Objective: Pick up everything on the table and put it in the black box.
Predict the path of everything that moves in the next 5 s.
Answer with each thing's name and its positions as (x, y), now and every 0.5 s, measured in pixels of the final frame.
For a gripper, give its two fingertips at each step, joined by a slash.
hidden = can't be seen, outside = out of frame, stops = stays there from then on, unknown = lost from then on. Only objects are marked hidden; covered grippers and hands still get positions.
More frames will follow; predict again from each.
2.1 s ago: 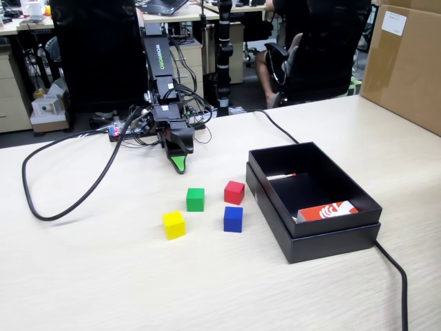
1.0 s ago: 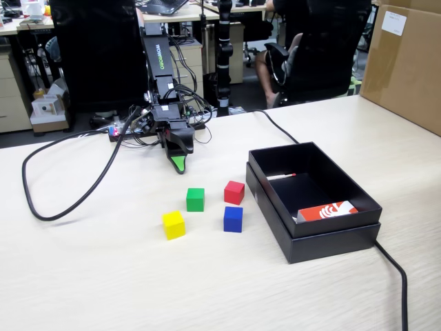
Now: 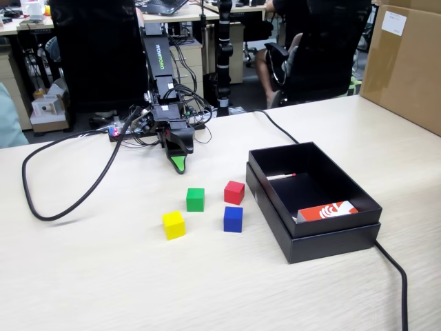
green cube: (196, 200) (196, 200) (196, 200) (196, 200) (196, 198) (224, 179) (260, 155) (281, 172) (286, 190) stops
black robot gripper: (181, 173)/(187, 154) (179, 170)/(186, 158) (183, 169)/(186, 165) (193, 183)/(195, 187) (195, 194)/(196, 203) (223, 179)/(228, 187) (258, 157)/(268, 163) (274, 163)/(288, 168) (266, 161)/(283, 161) (239, 168)/(253, 169) (204, 195)/(212, 202)

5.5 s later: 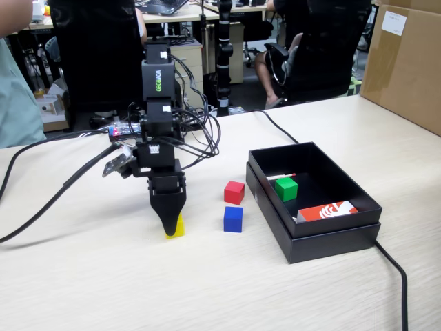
yellow cube: (173, 224) (225, 179) (271, 147) (288, 166) (295, 176) (298, 175) (301, 174) stops
red cube: (234, 192) (234, 192) (234, 192) (234, 192) (234, 192) (234, 192) (234, 192) (234, 191) (234, 186) (245, 183) (264, 181)
black robot gripper: (170, 221)/(170, 234) (220, 180)/(228, 188) (264, 149)/(279, 155) (278, 163)/(294, 168) (271, 169)/(289, 175) (253, 172)/(271, 180) (235, 175)/(253, 186) (225, 179)/(242, 191) (227, 184)/(241, 194) (236, 180)/(252, 189) (251, 170)/(270, 176)

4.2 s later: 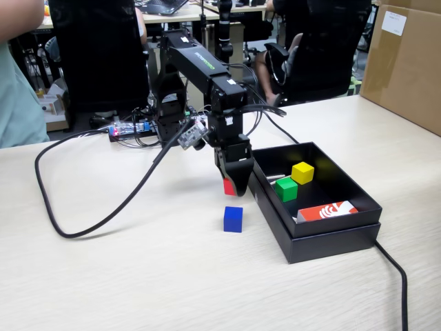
red cube: (234, 185) (253, 183) (272, 180) (291, 178) stops
blue cube: (233, 219) (233, 219) (233, 219) (233, 219) (233, 219) (233, 219) (234, 211) (246, 194) (274, 171) (298, 157) (301, 179)
black robot gripper: (228, 185)/(240, 196) (242, 176)/(259, 184) (256, 167)/(277, 171) (270, 157)/(296, 159) (237, 180)/(252, 185) (228, 206)/(237, 218) (228, 210)/(233, 222) (240, 196)/(245, 206) (267, 172)/(278, 181) (289, 156)/(304, 163) (288, 154)/(314, 158)

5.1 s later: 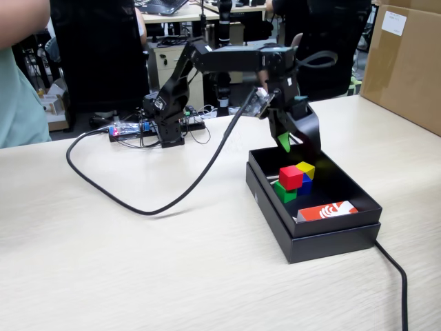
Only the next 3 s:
black robot gripper: (287, 153)/(316, 156) (260, 121)/(284, 105) (198, 144)/(205, 136) (185, 157)/(186, 146) (184, 169)/(186, 156) stops

